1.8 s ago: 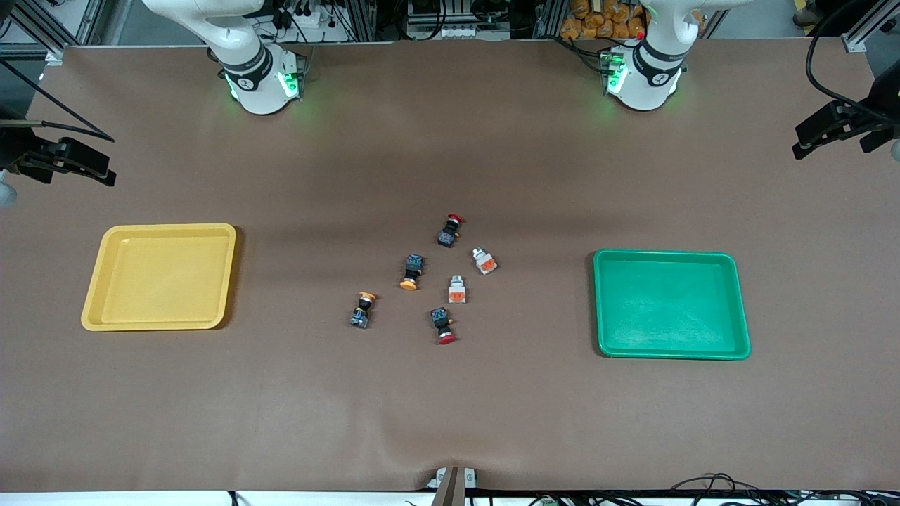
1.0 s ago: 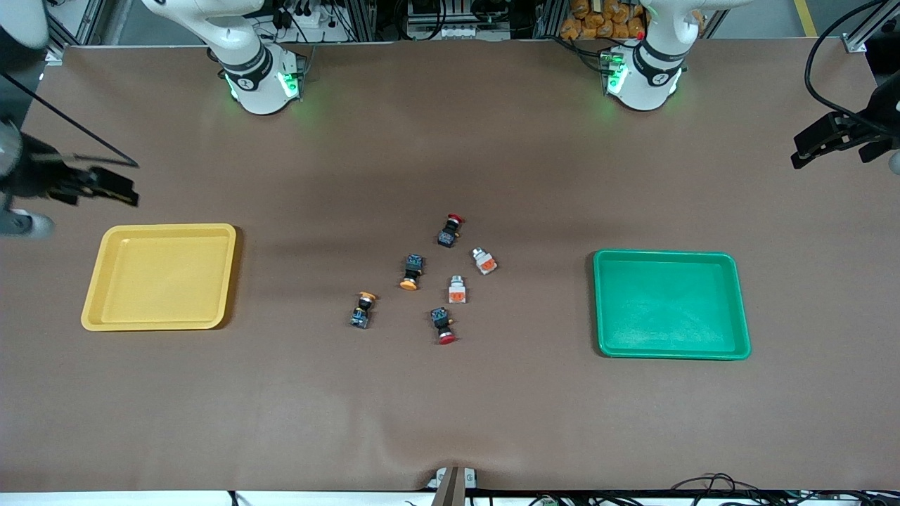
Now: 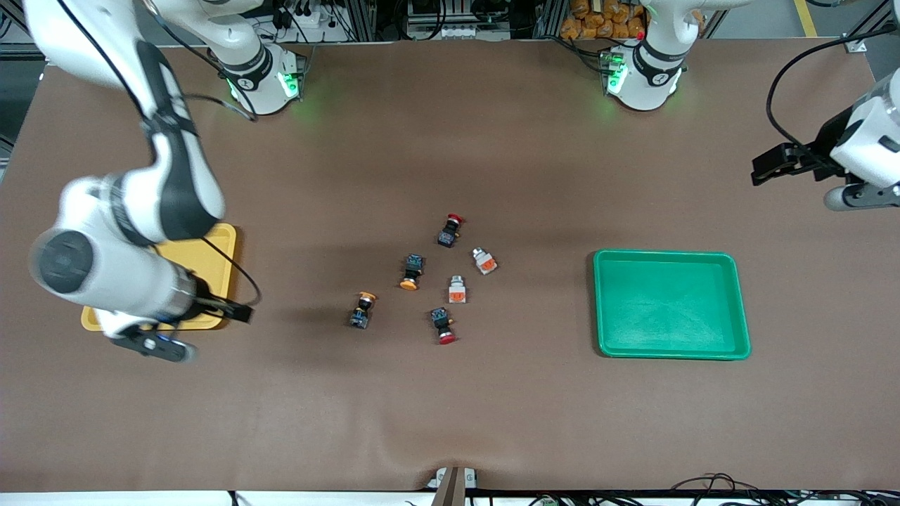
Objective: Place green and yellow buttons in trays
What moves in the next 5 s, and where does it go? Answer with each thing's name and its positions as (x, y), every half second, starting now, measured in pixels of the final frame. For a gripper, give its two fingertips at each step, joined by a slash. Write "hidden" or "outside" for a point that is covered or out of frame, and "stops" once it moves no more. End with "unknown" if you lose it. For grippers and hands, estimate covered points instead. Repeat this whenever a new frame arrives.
black button with yellow cap: (363, 309) (363, 309) (363, 309) (363, 309) (366, 309) (349, 311) (303, 314) (213, 313) (143, 304) (176, 298) hidden
robot's left gripper: (756, 180)/(814, 174) (703, 197)/(756, 190) (646, 216)/(691, 204) (609, 222)/(648, 205) (585, 232)/(621, 212) (566, 238)/(598, 215) (548, 242)/(575, 216) (539, 246)/(563, 217) (536, 258)/(556, 226) (521, 258)/(539, 226) (489, 264)/(510, 236)
robot's right gripper: (205, 305)/(247, 317) (282, 331)/(321, 339) (348, 321)/(386, 327) (348, 320)/(385, 326) (349, 312)/(379, 318) (354, 320)/(367, 322) (300, 328)/(314, 326) (218, 326)/(232, 323) (141, 313)/(154, 309) (158, 307)/(185, 297) (200, 314)/(236, 307)

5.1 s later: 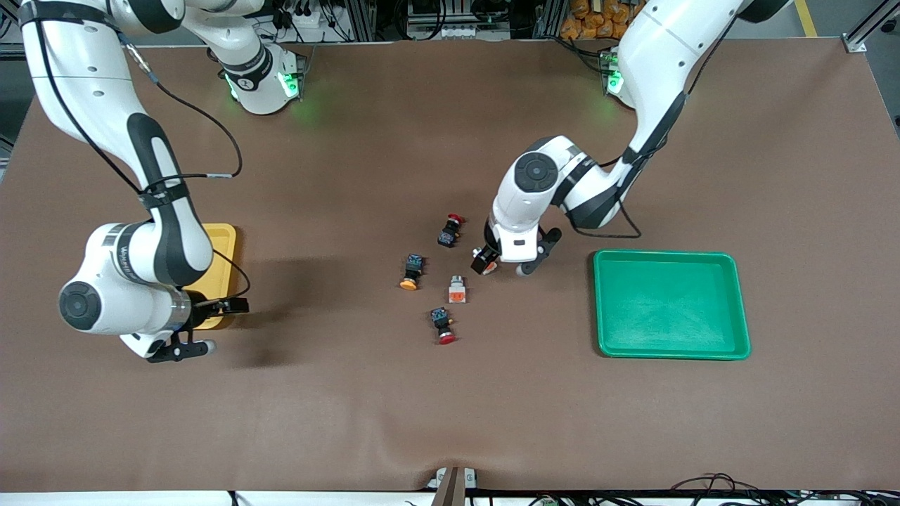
black button with yellow cap: (411, 273) (411, 273) (411, 273) (411, 273) (411, 273) (411, 273) (411, 273) (363, 287) (263, 316) (168, 302) (144, 287)
white and orange button with green cap: (484, 260) (484, 262) (484, 264) (498, 269) (550, 282) (602, 296) (656, 297) (683, 301) (678, 312) hidden (678, 312)
robot's left gripper: (486, 265)/(507, 238) (479, 264)/(502, 239) (478, 264)/(497, 244) (494, 279)/(503, 268) (548, 293)/(558, 280) (602, 303)/(614, 290) (662, 304)/(676, 293) (686, 300)/(699, 289) (675, 310)/(703, 288) (612, 309)/(645, 287) (517, 312)/(553, 298)
robot's right gripper: (208, 314)/(244, 307) (243, 312)/(278, 309) (318, 292)/(354, 285) (386, 272)/(423, 264) (385, 273)/(420, 272) (390, 269)/(426, 268) (407, 267)/(423, 267) (396, 273)/(412, 273) (260, 310)/(276, 307) (161, 297)/(175, 293) (134, 282)/(150, 277)

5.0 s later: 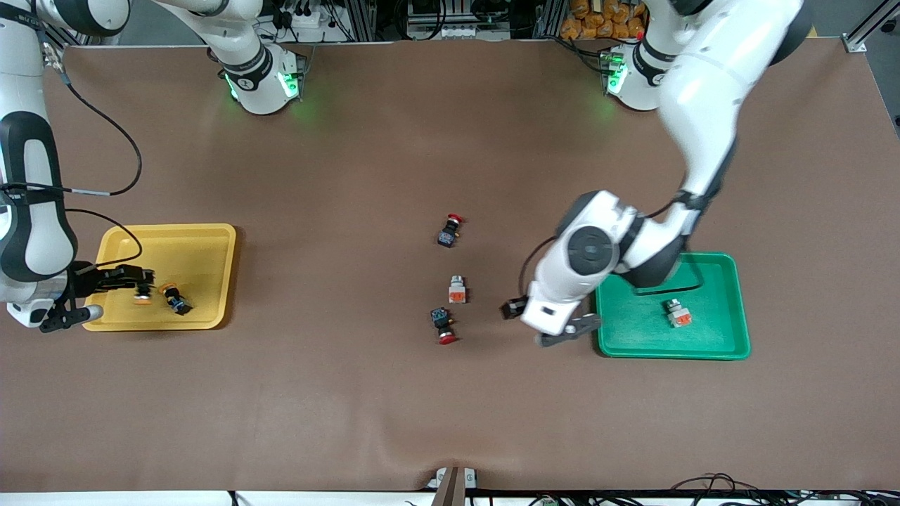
white and orange button with green cap: (457, 288) hidden hidden hidden (496, 301) hidden (638, 298) (630, 302) stops
robot's left gripper: (515, 312)/(551, 298) (460, 303)/(496, 294) (450, 297)/(485, 290) (450, 293)/(478, 288) (475, 294)/(490, 289) (576, 304)/(591, 293) (648, 303)/(661, 292) (643, 313)/(670, 290) (696, 303)/(733, 278) (770, 253)/(821, 231) (794, 221)/(855, 205)
robot's right gripper: (134, 282)/(151, 276) (121, 286)/(152, 277) (91, 279)/(134, 267) (78, 235)/(128, 230) (100, 193)/(153, 190) (71, 164)/(126, 164) (73, 156)/(127, 157) (71, 156)/(126, 158) (67, 157)/(122, 158) (72, 160)/(126, 161) (72, 164)/(127, 165)

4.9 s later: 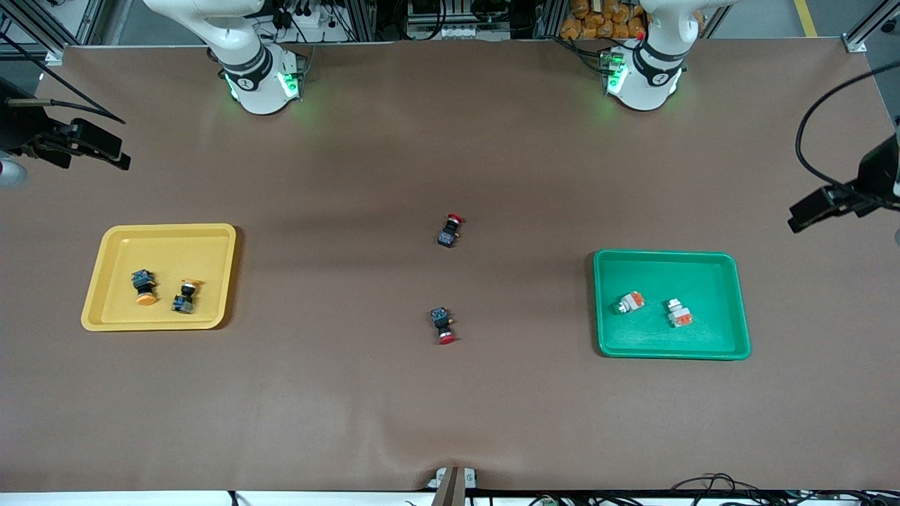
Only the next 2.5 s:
robot's left gripper: (795, 227)/(855, 210) (788, 191)/(850, 178) (782, 186)/(844, 174) (786, 184)/(846, 173) (791, 180)/(852, 169) (767, 171)/(827, 163)

